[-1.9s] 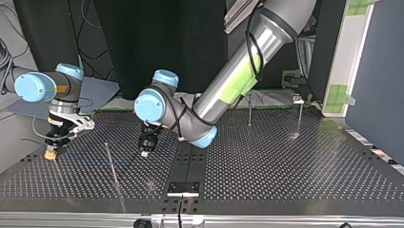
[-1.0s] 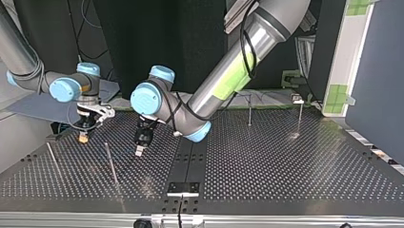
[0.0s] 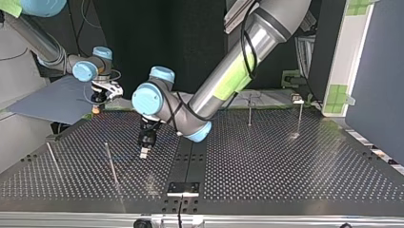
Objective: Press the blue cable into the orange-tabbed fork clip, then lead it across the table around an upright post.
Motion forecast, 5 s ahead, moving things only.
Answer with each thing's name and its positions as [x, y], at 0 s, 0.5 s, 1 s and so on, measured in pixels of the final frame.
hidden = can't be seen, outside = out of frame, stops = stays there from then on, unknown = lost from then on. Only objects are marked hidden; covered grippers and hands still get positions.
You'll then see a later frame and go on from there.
robot's left gripper: [144, 152] [145, 150] [145, 150] [146, 150] [140, 149] [133, 157] [128, 157] [137, 138] [129, 141] [116, 137] [108, 135]
robot's right gripper: [99, 109] [90, 100] [82, 99] [94, 89] [92, 89] [94, 91] stops

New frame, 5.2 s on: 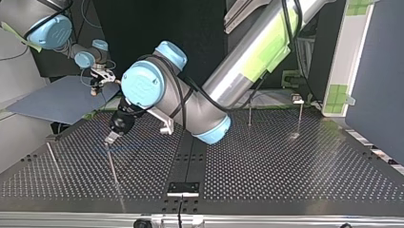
robot's left gripper: [112, 135] [118, 136] [125, 134] [136, 136] [141, 138] [140, 138] [136, 135] [136, 135] [139, 135] [140, 135] [143, 131]

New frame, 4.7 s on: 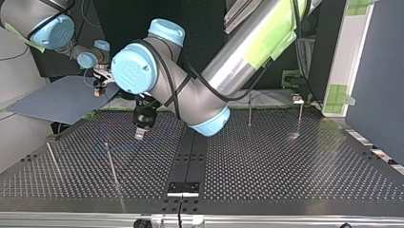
robot's left gripper: [141, 132] [147, 136] [161, 147] [169, 139] [174, 129] [178, 120] [183, 110] [188, 100] [192, 88] [198, 78] [204, 68]

